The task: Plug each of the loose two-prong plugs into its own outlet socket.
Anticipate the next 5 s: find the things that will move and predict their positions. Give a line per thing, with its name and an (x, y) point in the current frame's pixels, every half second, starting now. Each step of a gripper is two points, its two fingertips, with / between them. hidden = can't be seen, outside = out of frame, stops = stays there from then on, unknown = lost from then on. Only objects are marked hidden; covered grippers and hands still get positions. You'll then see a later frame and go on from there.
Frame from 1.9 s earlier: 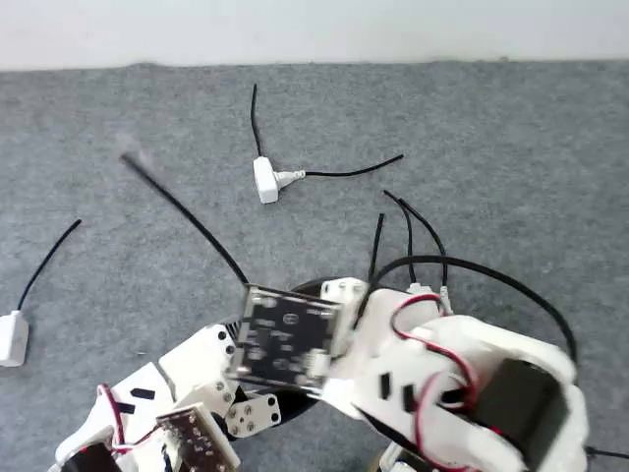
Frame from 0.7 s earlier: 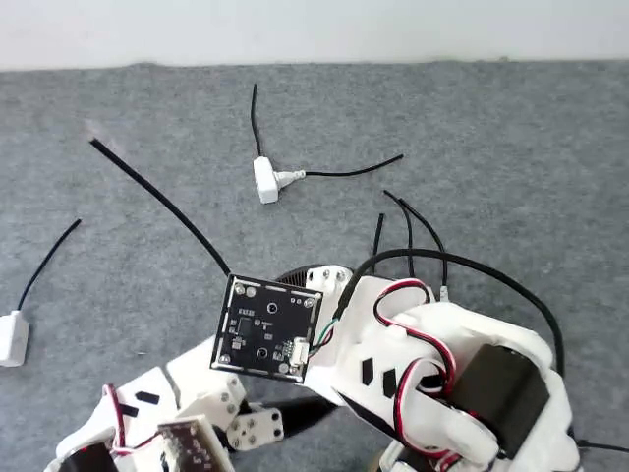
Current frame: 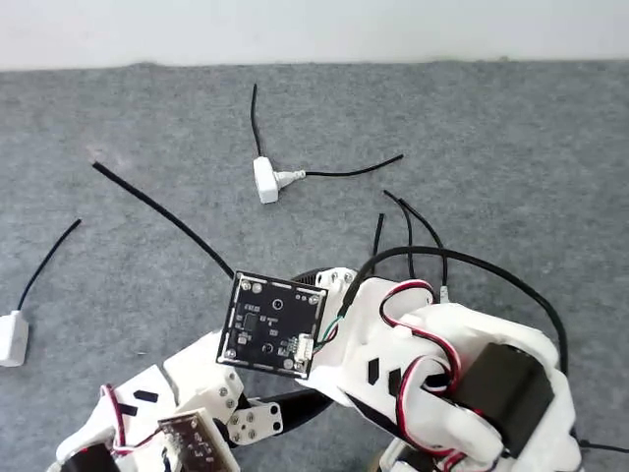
white two-prong plug with black cord: (196, 238) (224, 196) (222, 206) (228, 219) (239, 233) (241, 249) (243, 266) (272, 265) (286, 267) (287, 264) (297, 261)
left gripper: (298, 315)/(346, 384) (275, 315)/(331, 369) (262, 303)/(322, 362) (261, 301)/(321, 361) (254, 288)/(315, 349) (242, 267)/(305, 318) (230, 245)/(296, 287) (220, 241)/(292, 276) (243, 256)/(299, 315) (228, 244)/(285, 299) (236, 245)/(292, 306)
right gripper: (259, 295)/(249, 310) (279, 268)/(268, 281) (277, 272)/(266, 284) (283, 282)/(273, 294) (294, 297)/(283, 310) (296, 304)/(285, 317) (297, 311)/(287, 324) (308, 321)/(296, 331) (312, 323)/(299, 331) (313, 320)/(299, 328) (316, 317)/(303, 324)

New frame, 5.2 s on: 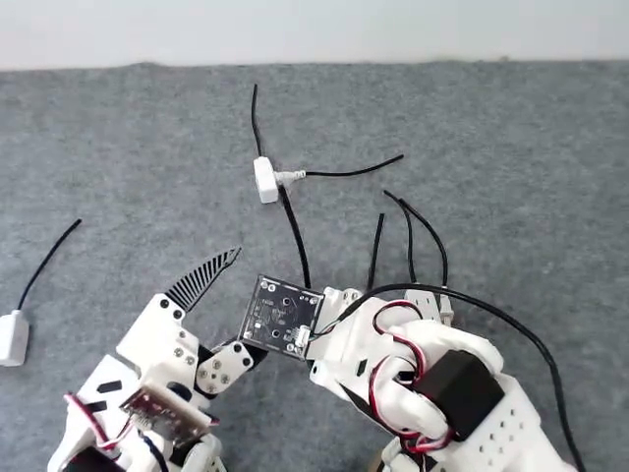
white two-prong plug with black cord: (303, 260) (329, 262) (352, 260) (367, 260) (342, 281) (314, 281) (310, 281) (312, 278) (319, 264) (327, 228) (322, 211)
left gripper: (242, 247)/(298, 313) (260, 255)/(307, 320) (244, 230)/(298, 275) (224, 207)/(288, 234) (219, 205)/(284, 229) (218, 205)/(283, 229) (219, 205)/(283, 228) (220, 205)/(284, 228) (218, 204)/(283, 228) (234, 216)/(297, 250) (280, 244)/(332, 298)
right gripper: (318, 316)/(305, 323) (332, 314)/(317, 321) (357, 312)/(342, 319) (378, 312)/(363, 319) (369, 324)/(353, 332) (352, 324)/(338, 333) (347, 324)/(333, 333) (346, 321)/(332, 330) (347, 307)/(333, 315) (340, 270)/(326, 280) (322, 250)/(309, 265)

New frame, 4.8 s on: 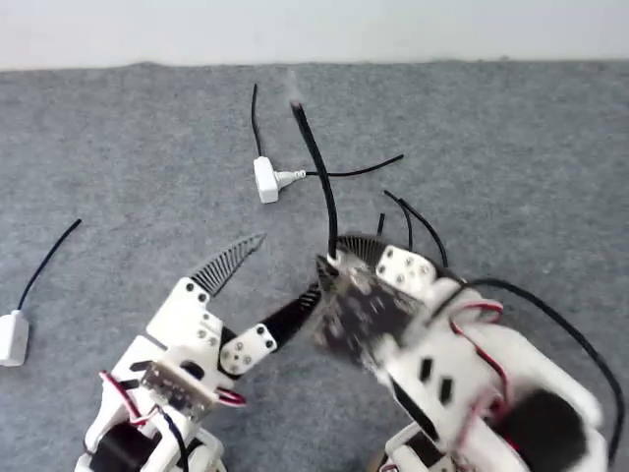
white two-prong plug with black cord: (329, 202) (312, 226) (318, 238) (323, 259) (327, 292) (331, 324) (328, 337) (320, 336) stops
left gripper: (265, 234)/(324, 281) (301, 259)/(344, 323) (298, 256)/(342, 319) (292, 252)/(338, 312) (281, 244)/(329, 301) (269, 237)/(321, 290) (246, 223)/(304, 265) (216, 205)/(282, 229) (203, 201)/(269, 219) stops
right gripper: (330, 242)/(316, 256) (309, 262)/(298, 279) (313, 273)/(303, 291) (322, 278)/(309, 298) (338, 274)/(317, 299) (353, 269)/(325, 300) (366, 275)/(337, 307) (377, 287)/(352, 318) (380, 292)/(364, 319) (370, 298)/(365, 322) (365, 303)/(364, 324)

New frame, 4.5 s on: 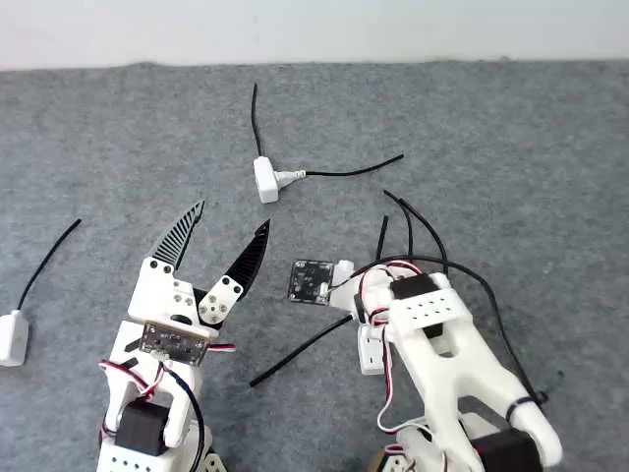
white two-prong plug with black cord: (320, 336) (320, 338) (320, 339) (312, 323) (294, 281) (275, 239) (279, 225) (234, 203) (175, 253) (192, 281) (268, 306)
white outlet socket with black cord: (374, 310) (375, 318) (375, 326) (375, 331) (375, 331) (375, 331) (375, 331) (375, 331) (375, 331) hidden (375, 331)
left gripper: (204, 201)/(270, 218) (204, 201)/(270, 218) (204, 201)/(270, 218) (205, 201)/(270, 218) (206, 201)/(270, 219) (206, 202)/(270, 219) (220, 206)/(283, 232) (255, 228)/(317, 268) (286, 260)/(341, 306) (276, 253)/(326, 293) (233, 216)/(275, 233)
right gripper: (370, 298)/(365, 322) (365, 303)/(364, 324) (361, 308)/(363, 326) (353, 295)/(357, 312) (339, 257)/(342, 273) (325, 218)/(327, 234) (323, 204)/(324, 220) (285, 187)/(283, 205) (238, 205)/(235, 221) (240, 218)/(234, 236) (297, 177)/(283, 202)

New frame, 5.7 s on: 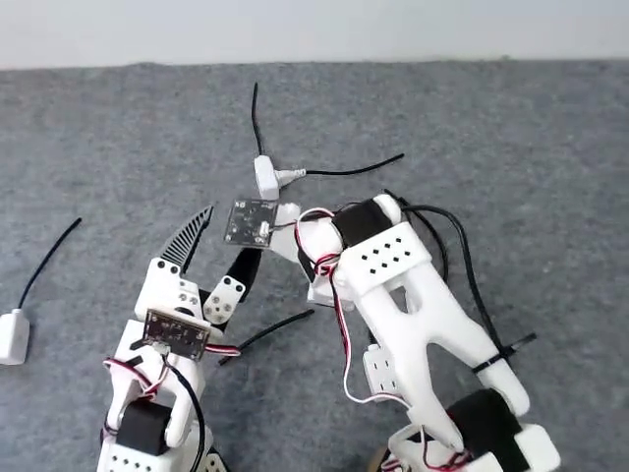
left gripper: (213, 205)/(265, 219) (213, 210)/(266, 225) (213, 215)/(267, 231) (213, 220)/(267, 237) (214, 221)/(268, 239) (210, 215)/(265, 232) (205, 208)/(262, 224) (198, 202)/(256, 217) (184, 198)/(242, 211) (131, 200)/(189, 200) (62, 210)/(120, 194)
right gripper: (320, 242)/(320, 271) (323, 253)/(328, 280) (326, 264)/(336, 289) (329, 274)/(344, 298) (329, 274)/(344, 298) (326, 265)/(342, 289) (323, 252)/(340, 279) (320, 242)/(337, 270) (320, 238)/(335, 266) (318, 252)/(333, 280) (315, 278)/(332, 302)

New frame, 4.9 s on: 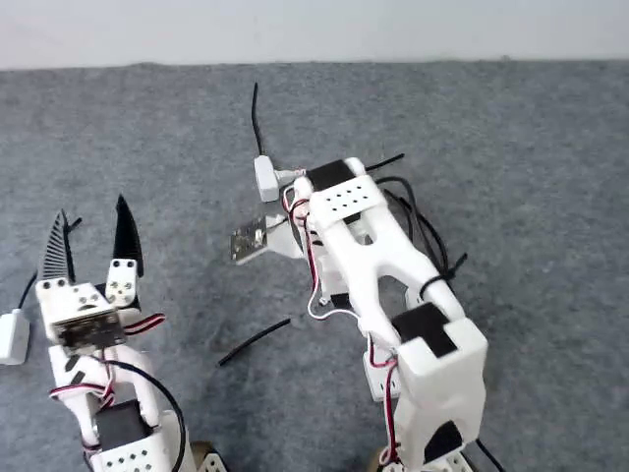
left gripper: (62, 209)/(120, 194) (61, 211)/(119, 194) (62, 212)/(120, 195) (69, 212)/(126, 195) (69, 212)/(126, 195) (69, 212)/(126, 195) (71, 212)/(128, 196) (87, 208)/(144, 195) (94, 207)/(151, 195) (101, 209)/(157, 201) (130, 206)/(186, 201)
right gripper: (316, 275)/(333, 300) (311, 287)/(328, 310) (313, 275)/(330, 300) (317, 287)/(329, 306) (325, 295)/(333, 310) (327, 299)/(332, 313) (329, 305)/(333, 318) stops

